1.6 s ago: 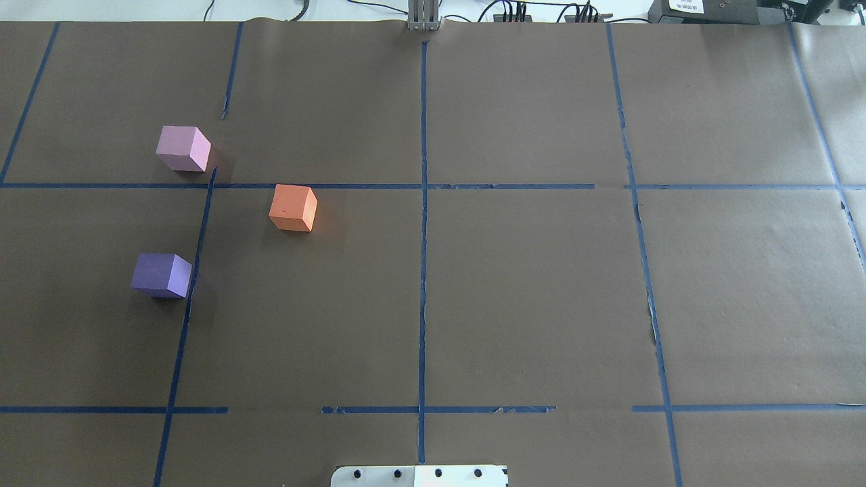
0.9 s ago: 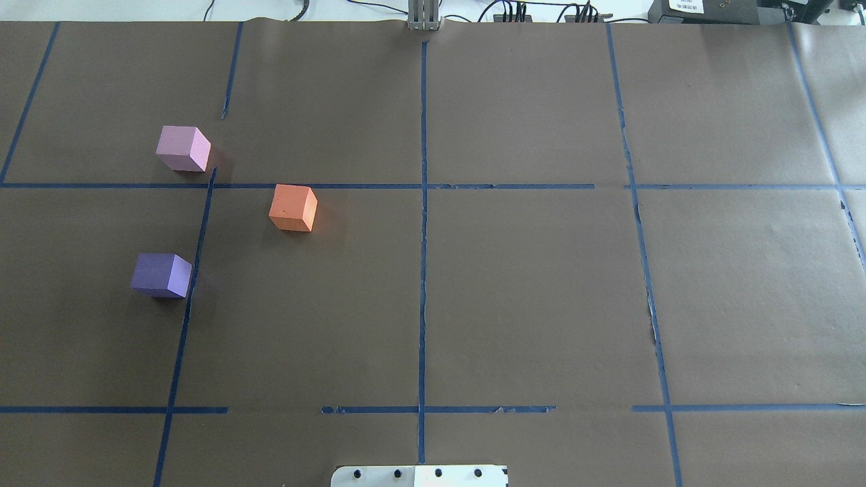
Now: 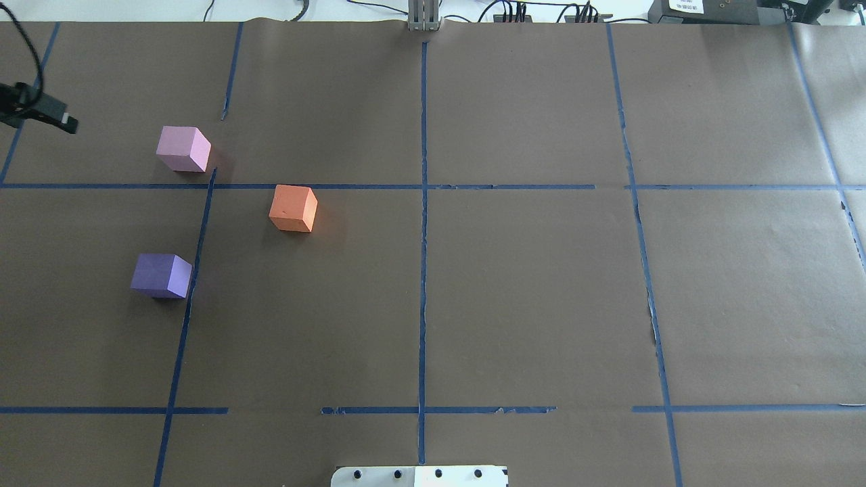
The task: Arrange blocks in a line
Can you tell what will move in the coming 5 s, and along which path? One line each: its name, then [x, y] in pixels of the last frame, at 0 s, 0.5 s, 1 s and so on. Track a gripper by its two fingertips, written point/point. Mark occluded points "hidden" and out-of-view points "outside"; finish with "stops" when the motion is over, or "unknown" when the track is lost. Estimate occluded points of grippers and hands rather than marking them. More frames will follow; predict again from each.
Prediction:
orange block: [294, 208] [294, 208] [294, 208] [294, 208] [294, 208] [294, 208] [292, 208] [275, 194] [233, 170] [167, 169] [150, 178]
robot's left gripper: [19, 122]/[70, 128] [217, 172]/[267, 178] [259, 208]/[309, 217] [261, 210]/[309, 217] [265, 209]/[312, 213] [269, 208]/[313, 212] [278, 208]/[315, 212] [281, 207]/[310, 209] [223, 168]/[254, 169] [152, 173]/[183, 175] [143, 185]/[172, 187]

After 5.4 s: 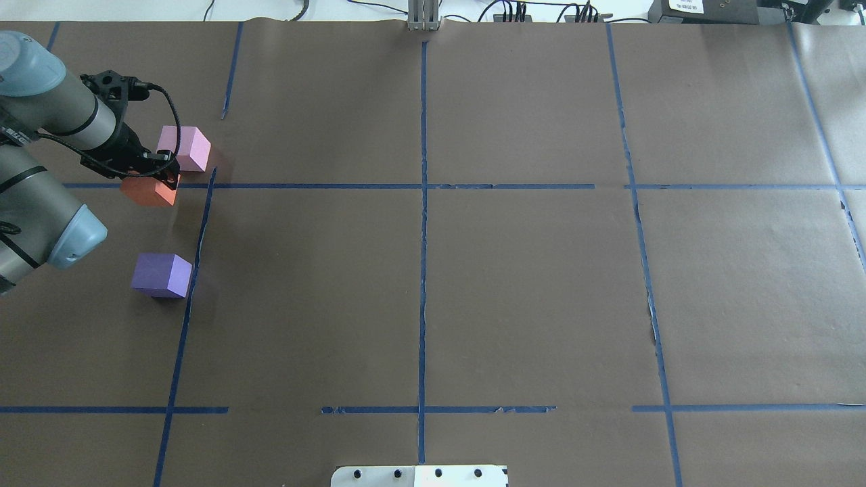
orange block: [150, 184] [162, 192] [175, 205] [178, 210] [173, 212] stops
robot's left gripper: [147, 186]/[176, 187] [157, 195]/[186, 195] [173, 212]/[201, 212] [173, 214]/[201, 214] [168, 216]/[196, 216] [157, 217]/[199, 217] [151, 204]/[198, 205] [115, 184]/[166, 182] [66, 149]/[120, 151] outside outside

